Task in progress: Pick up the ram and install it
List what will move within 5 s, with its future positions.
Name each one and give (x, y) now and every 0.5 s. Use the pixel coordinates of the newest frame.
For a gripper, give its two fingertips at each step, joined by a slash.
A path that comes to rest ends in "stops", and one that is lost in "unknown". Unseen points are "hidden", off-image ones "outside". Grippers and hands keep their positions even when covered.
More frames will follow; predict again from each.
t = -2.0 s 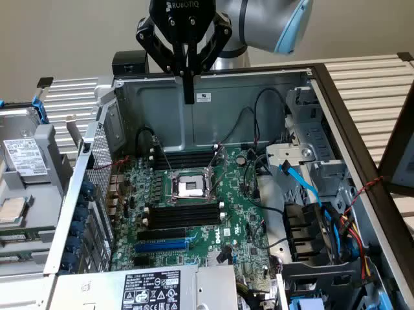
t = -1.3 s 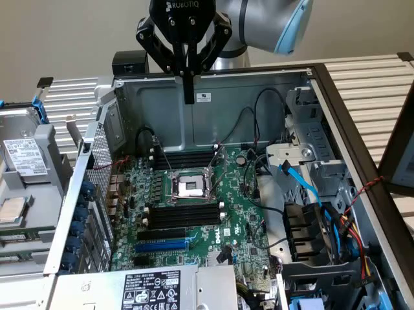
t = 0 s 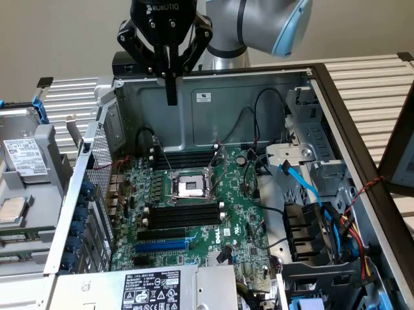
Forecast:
black two-finger gripper: (169, 105)/(175, 105) (155, 107)/(160, 107) (141, 109)/(146, 109) (128, 113)/(133, 112) (113, 115)/(118, 114) (99, 116)/(104, 116) (84, 118)/(89, 117) (70, 120)/(75, 119) (56, 122)/(61, 121) (41, 123)/(46, 122) (26, 125)/(31, 124)

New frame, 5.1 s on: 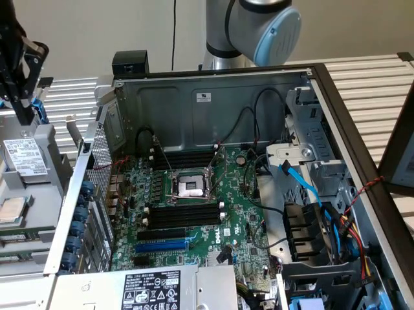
black two-finger gripper: (23, 125)/(28, 124) (12, 127)/(17, 126) (4, 128)/(9, 127) (3, 129)/(7, 127) (2, 129)/(5, 128) (1, 130)/(4, 128) stops

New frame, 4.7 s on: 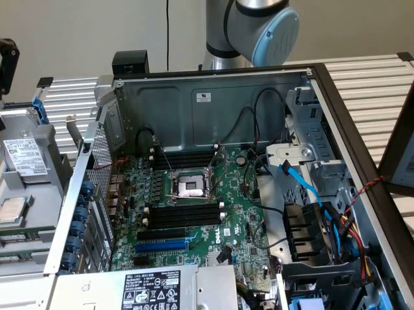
black two-finger gripper: (0, 131)/(1, 129) (0, 133)/(1, 130) (0, 134)/(1, 132) (0, 137)/(2, 134) (0, 138)/(2, 136) (1, 140)/(5, 137) (1, 145)/(6, 139) (0, 152)/(6, 143) (0, 159)/(5, 148) (0, 164)/(5, 151) (0, 167)/(3, 153)

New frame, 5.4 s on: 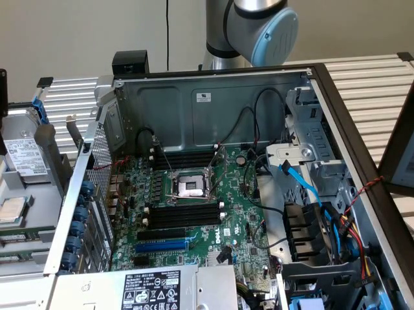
black two-finger gripper: (0, 169)/(2, 154) (0, 172)/(0, 157) (0, 177)/(0, 161) (0, 182)/(0, 165) (0, 186)/(0, 170) (0, 191)/(0, 175) (0, 196)/(0, 180) (0, 201)/(0, 184) (0, 206)/(0, 189) (0, 210)/(0, 193) (0, 213)/(0, 196)

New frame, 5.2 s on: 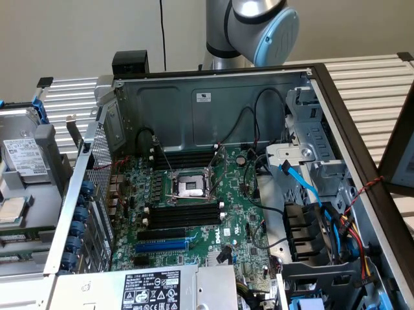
black two-finger gripper: (0, 214)/(0, 197) (0, 220)/(2, 203) (0, 226)/(4, 209) (0, 231)/(6, 214) (1, 238)/(9, 220) (5, 244)/(13, 226) (9, 249)/(17, 232) (13, 254)/(21, 237) (15, 255)/(22, 239) (16, 257)/(24, 241) (17, 258)/(25, 242)

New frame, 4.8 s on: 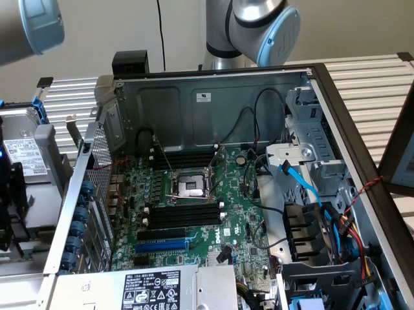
black two-finger gripper: (17, 258)/(25, 242) (18, 259)/(26, 243) (19, 261)/(26, 245) (20, 263)/(27, 247) (21, 264)/(27, 248) (21, 264)/(27, 248) (21, 264)/(27, 248) (21, 263)/(27, 249) (22, 261)/(25, 253) stops

